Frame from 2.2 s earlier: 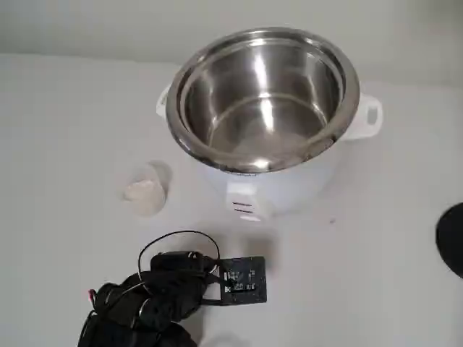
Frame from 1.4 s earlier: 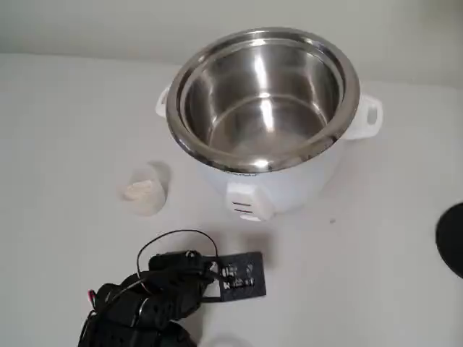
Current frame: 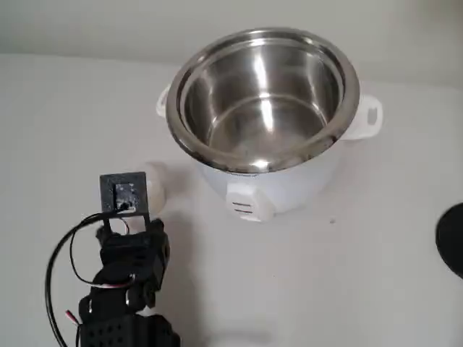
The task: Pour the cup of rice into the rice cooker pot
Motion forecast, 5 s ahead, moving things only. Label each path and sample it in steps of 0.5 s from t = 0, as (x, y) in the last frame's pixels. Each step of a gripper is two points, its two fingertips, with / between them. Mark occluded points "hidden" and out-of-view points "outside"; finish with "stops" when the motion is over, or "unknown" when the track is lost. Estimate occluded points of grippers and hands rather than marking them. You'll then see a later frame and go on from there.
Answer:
translucent plastic cup: (143, 191) (143, 191) (144, 190) (146, 181) (150, 173) (142, 160) (119, 132) (115, 88) (143, 50) (171, 44) (199, 38)
black robot gripper: (157, 224)/(102, 232) (170, 207)/(109, 223) (171, 184)/(113, 210) (169, 170)/(115, 196) (171, 166)/(123, 186) (163, 153)/(121, 170) (140, 121)/(97, 139) (140, 75)/(89, 88) (163, 45)/(115, 39) (170, 54)/(149, 17) (183, 61)/(188, 0)

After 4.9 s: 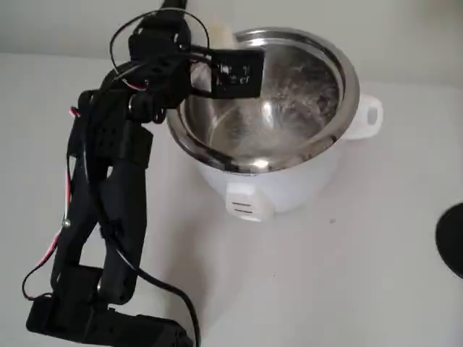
translucent plastic cup: (193, 39) (224, 35) (239, 47) (173, 35) (124, 92) (123, 154) (133, 175) (145, 165) (148, 162) stops
black robot gripper: (176, 61)/(177, 0) (211, 61)/(231, 2) (221, 69)/(250, 16) (161, 58)/(157, 0) (145, 109)/(96, 87) (146, 157)/(97, 168) (154, 168)/(104, 192) (163, 158)/(101, 191) (154, 160)/(71, 183) (141, 167)/(35, 173) (165, 173)/(60, 149)

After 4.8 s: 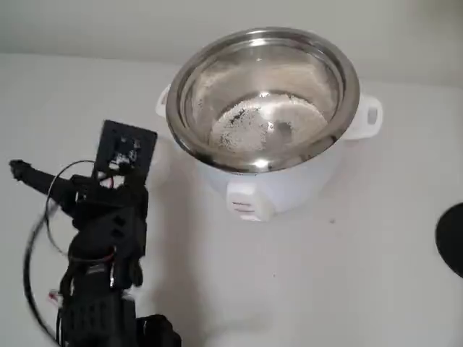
black robot gripper: (132, 171)/(14, 167) (213, 177)/(129, 123) (212, 201)/(205, 190) (217, 241)/(214, 232) (222, 254)/(220, 244) (223, 253)/(221, 243) (223, 258)/(222, 248) stops

